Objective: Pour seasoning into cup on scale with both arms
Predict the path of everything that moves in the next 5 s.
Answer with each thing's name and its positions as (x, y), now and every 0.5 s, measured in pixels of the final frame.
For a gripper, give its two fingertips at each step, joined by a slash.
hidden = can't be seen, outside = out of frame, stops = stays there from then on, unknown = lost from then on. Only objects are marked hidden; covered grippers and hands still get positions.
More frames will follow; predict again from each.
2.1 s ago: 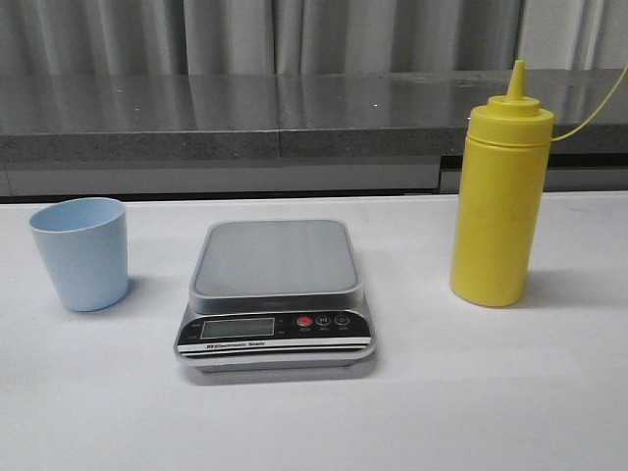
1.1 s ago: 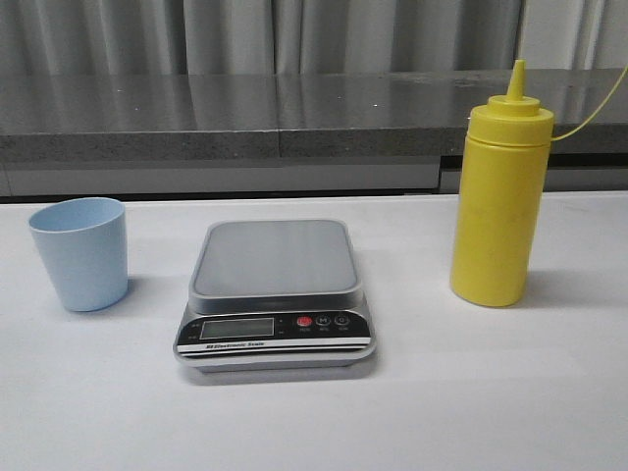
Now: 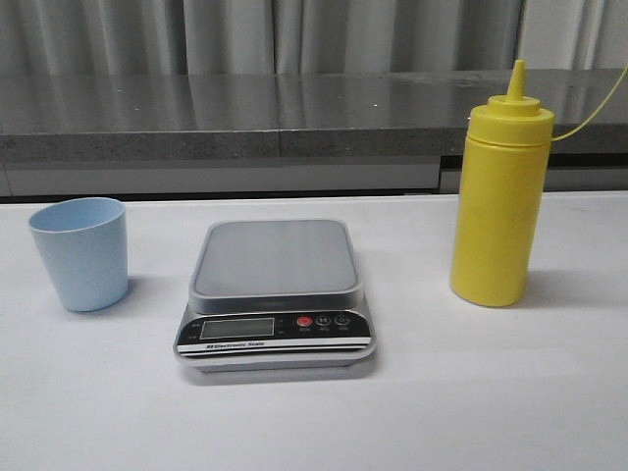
light blue cup: (83, 254) (83, 254) (83, 254) (83, 254) (83, 254) (86, 252) (93, 247) (111, 198) (193, 132) (258, 192) (257, 212)
robot's left gripper: outside outside outside/(18, 88) (18, 166)/(77, 160) (16, 206)/(73, 202) (28, 231)/(81, 227) (52, 228)/(58, 227) (66, 182)/(70, 182) (150, 109)/(154, 109) (227, 165)/(230, 165) (219, 183)/(240, 181)

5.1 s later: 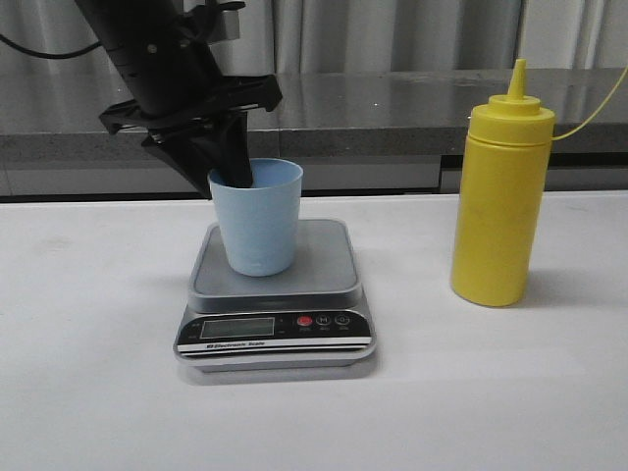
robot's left gripper: (217, 183)/(242, 181) (213, 141)/(239, 138) (183, 72)/(188, 72) (49, 41)/(49, 41) outside outside stops
robot's right gripper: outside outside outside outside outside outside outside outside outside (580, 159)/outside (514, 193)/(589, 193)

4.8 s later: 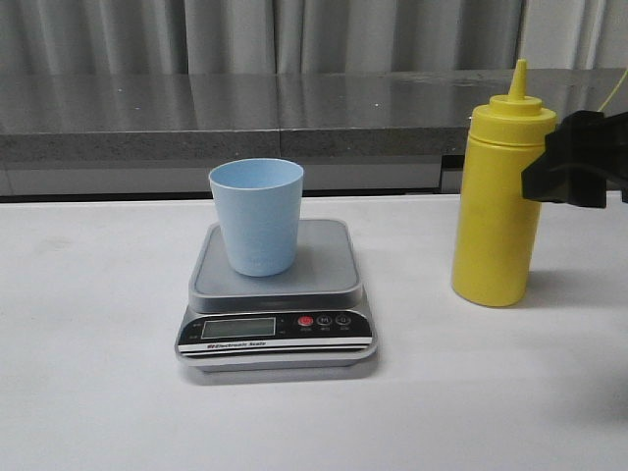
yellow squeeze bottle: (500, 197) (500, 197) (500, 197) (499, 197) (496, 194) (481, 185) (473, 134) (458, 128) (433, 114) (402, 95) (412, 75)
robot's right gripper: (550, 182)/(626, 185) (495, 209)/(566, 209) (487, 187)/(557, 191) (466, 179)/(533, 183) (466, 174)/(524, 178) (445, 166)/(501, 166) (430, 127)/(480, 109) (421, 128)/(453, 84) (388, 144)/(401, 89) (386, 129)/(373, 68) (400, 102)/(367, 48)

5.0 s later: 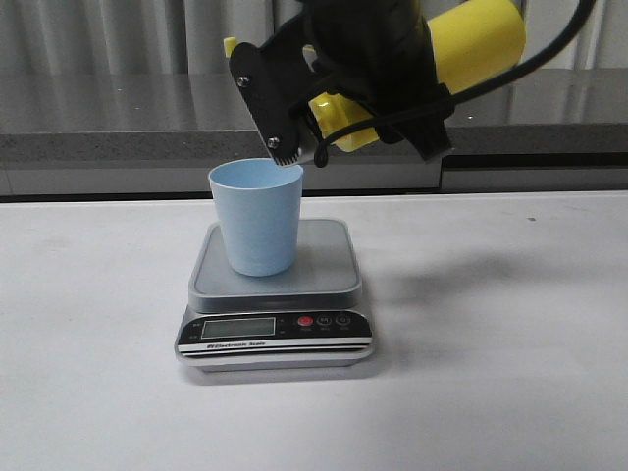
yellow squeeze bottle: (412, 76) (407, 74) (432, 86) (469, 104) (491, 142) (469, 173) (460, 188) (463, 194) (465, 200) stops
robot's right gripper: (402, 103)/(370, 48) (381, 105)/(372, 40) (376, 42)/outside (443, 80)/(500, 68) (448, 125)/(496, 128) (423, 171)/(466, 173) (422, 171)/(465, 173) (429, 182)/(476, 181) (454, 181)/(506, 178) (527, 195)/(544, 195) outside

